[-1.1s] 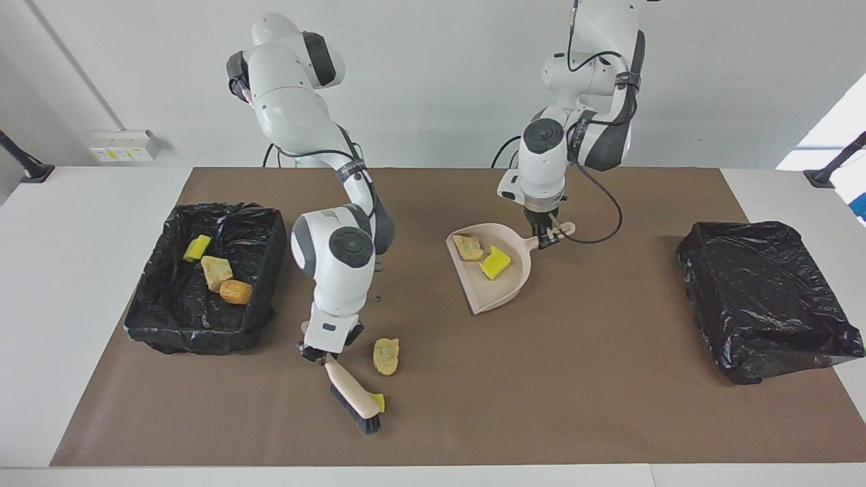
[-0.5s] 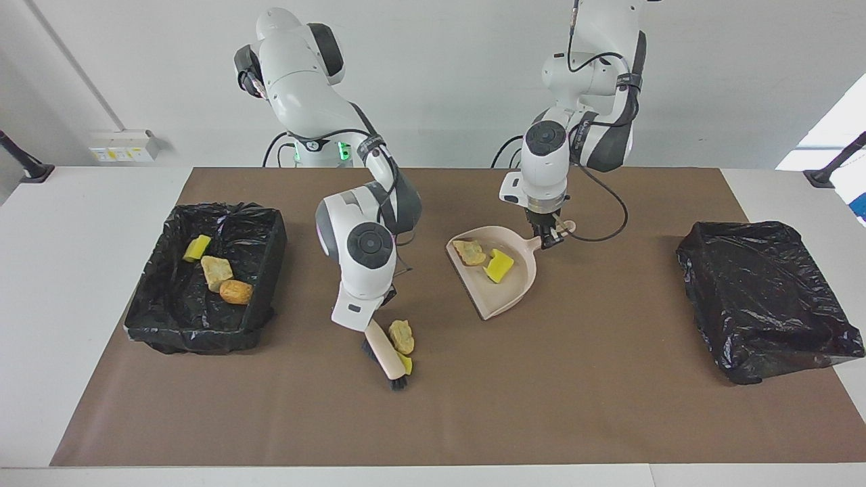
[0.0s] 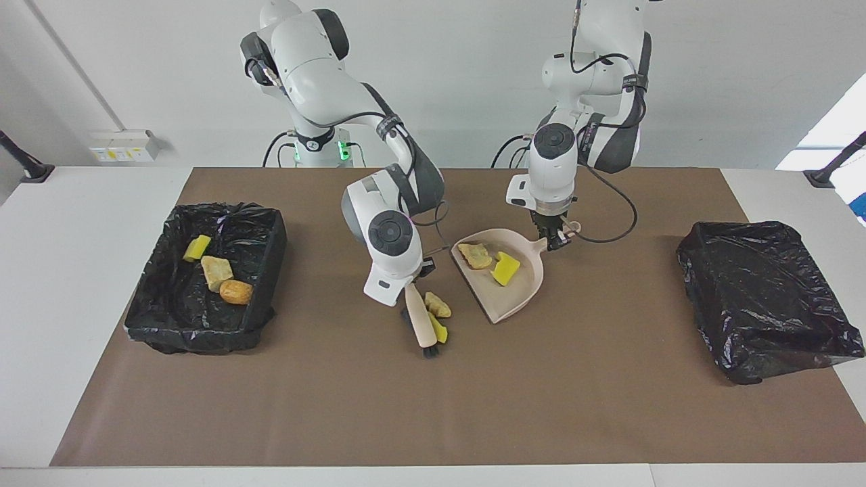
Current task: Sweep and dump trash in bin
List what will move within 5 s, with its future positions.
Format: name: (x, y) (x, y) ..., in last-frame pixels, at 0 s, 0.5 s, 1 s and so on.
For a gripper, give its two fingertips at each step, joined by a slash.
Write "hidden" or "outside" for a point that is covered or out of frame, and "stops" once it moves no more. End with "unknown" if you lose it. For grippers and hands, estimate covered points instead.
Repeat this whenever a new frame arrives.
beige hand brush: (418, 317) (475, 270) (465, 256) (450, 253) (442, 258) (477, 246) (485, 230) (486, 214) (487, 197) stops
beige dustpan: (502, 271) (511, 273) (511, 272) (510, 271) (512, 267) (525, 265) (579, 265) (642, 264) (706, 264) (752, 259) (793, 254)
larger yellow sponge piece: (505, 268) (521, 273) (524, 275) (525, 276) (525, 275) (536, 275) (593, 274) (659, 274) (726, 273) (756, 275) (773, 278)
smaller yellow sponge piece: (437, 329) (498, 284) (489, 280) (477, 280) (474, 273) (496, 270) (553, 270) (618, 270) (682, 270) (713, 272) (732, 273)
tan food scrap: (475, 254) (494, 247) (505, 247) (508, 248) (515, 245) (528, 244) (580, 242) (641, 240) (702, 239) (729, 239) (745, 241)
tan food scrap: (437, 304) (495, 264) (503, 262) (505, 262) (507, 258) (520, 256) (573, 255) (636, 255) (699, 254) (729, 257) (747, 260)
robot's left gripper: (544, 240)/(551, 249) (549, 241)/(556, 250) (551, 242)/(557, 251) (554, 244)/(560, 254) (559, 246)/(563, 257) (576, 250)/(580, 261) (577, 250)/(579, 261) (628, 251)/(632, 263) (743, 241)/(754, 252) (863, 234)/outside outside
robot's right gripper: (403, 284)/(412, 281) (461, 241)/(470, 237) (459, 228)/(468, 224) (441, 222)/(451, 219) (429, 226)/(439, 225) (470, 216)/(480, 215) (490, 214)/(500, 214) (460, 197)/(470, 196) (478, 173)/(487, 174) stops

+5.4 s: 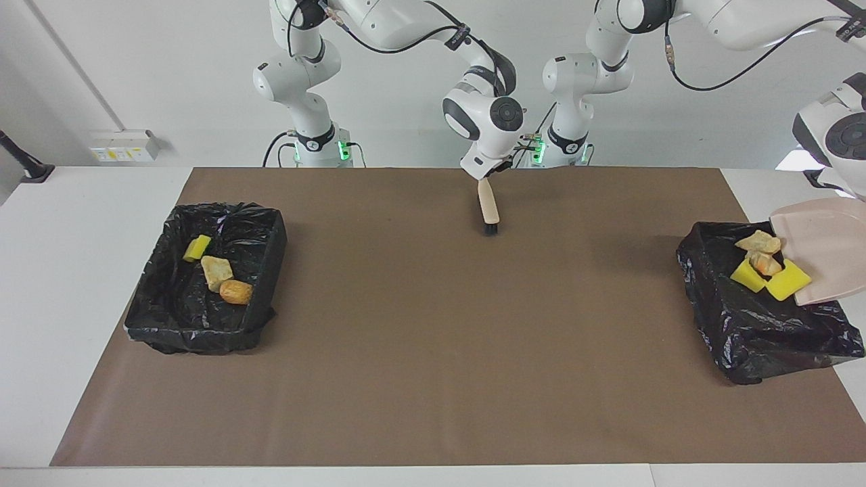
beige dustpan: (828, 249) (831, 246) (822, 246) (750, 260) (665, 293) (573, 321) (499, 326) (471, 322) stops
robot's left gripper: outside outside outside (822, 215)/(834, 228) (712, 240)/(727, 250) (587, 268)/(602, 273) (498, 272)/(512, 273) (463, 270)/(475, 271) (466, 265)/(504, 266) (554, 240)/(598, 242) (630, 187)/(679, 192)
robot's right gripper: (478, 175)/(487, 175) (463, 179)/(496, 177) (412, 208)/(451, 200) (341, 231)/(382, 217) (292, 250)/(338, 238) (223, 266)/(273, 260) (198, 217)/(248, 222) (218, 206)/(264, 211) (217, 197)/(263, 203) (212, 182)/(260, 185) (210, 177)/(258, 181)

